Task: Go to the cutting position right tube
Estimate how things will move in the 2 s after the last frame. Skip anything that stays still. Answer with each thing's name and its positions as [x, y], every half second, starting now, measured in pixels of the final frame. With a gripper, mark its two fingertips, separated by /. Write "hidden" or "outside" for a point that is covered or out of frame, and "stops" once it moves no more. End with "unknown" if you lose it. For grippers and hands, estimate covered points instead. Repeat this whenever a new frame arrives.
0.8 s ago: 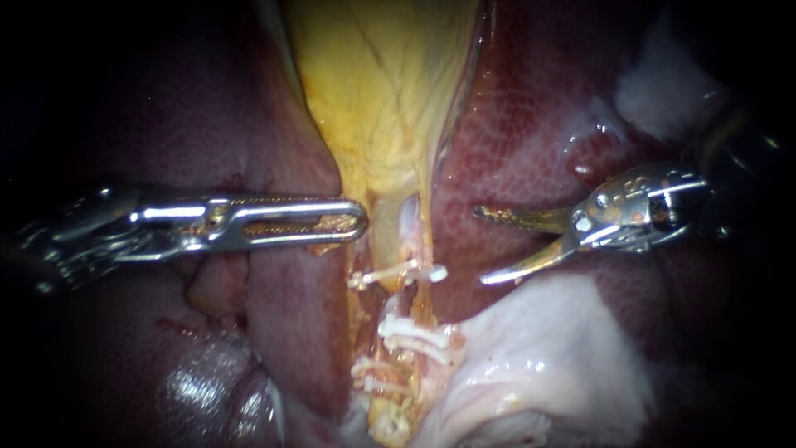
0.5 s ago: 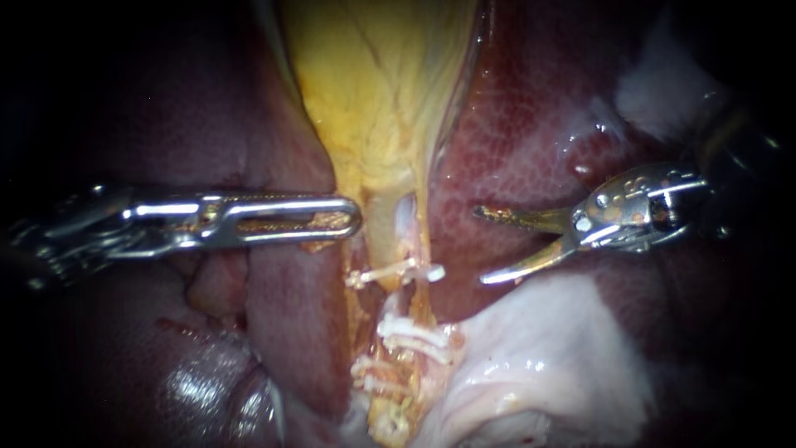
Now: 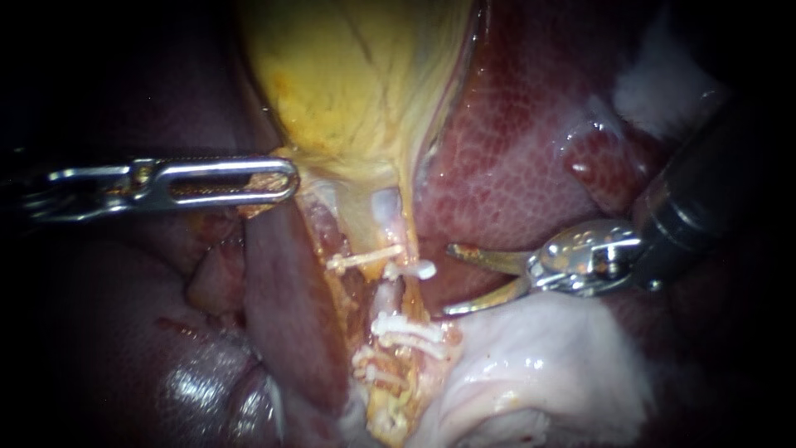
left gripper: [297, 174]/[296, 184] [281, 166]/[280, 176] [271, 161]/[270, 171] stops
right gripper: [446, 248]/[444, 311] [422, 262]/[417, 321] [400, 272]/[393, 329] [383, 278]/[374, 335] [367, 284]/[356, 340]

